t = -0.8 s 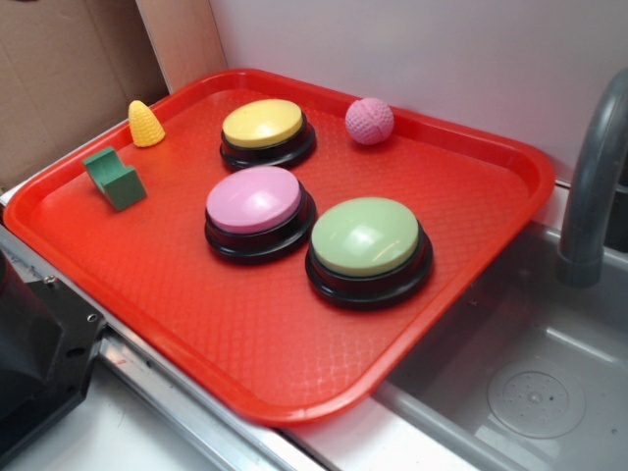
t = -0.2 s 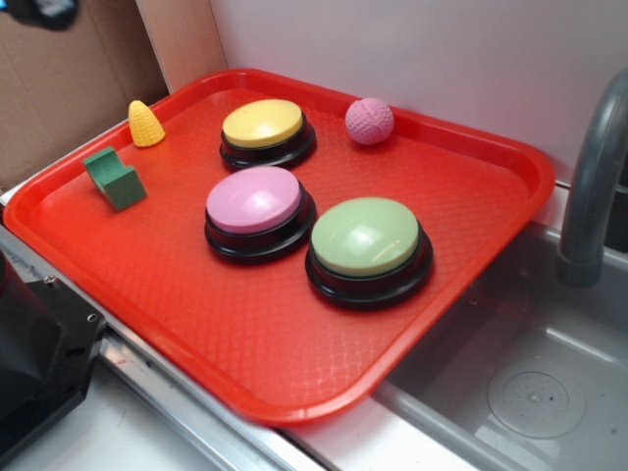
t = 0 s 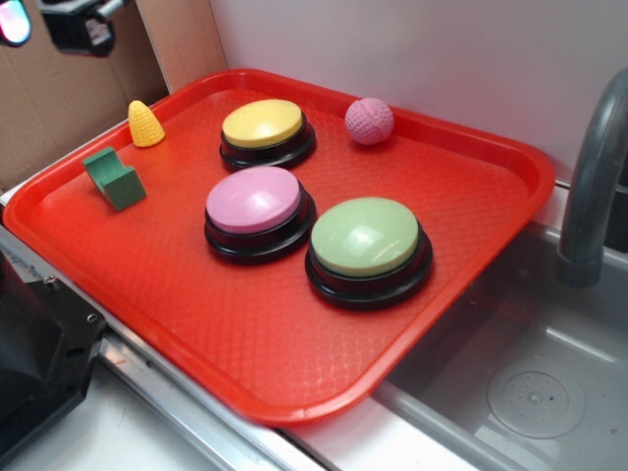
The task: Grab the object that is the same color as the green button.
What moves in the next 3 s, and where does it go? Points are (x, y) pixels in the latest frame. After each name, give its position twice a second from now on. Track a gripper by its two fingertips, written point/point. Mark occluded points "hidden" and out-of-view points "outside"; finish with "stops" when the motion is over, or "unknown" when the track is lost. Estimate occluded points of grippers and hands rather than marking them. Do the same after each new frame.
green wooden block: (115, 180) (115, 180) (115, 180) (111, 180) (111, 180) (109, 170) (124, 70)
robot's right gripper: (30, 51)/(98, 59) (55, 113)/(130, 105) (94, 182)/(162, 164) (72, 207)/(140, 188) (87, 211)/(153, 193) (95, 213)/(147, 200) (112, 99)/(168, 103)

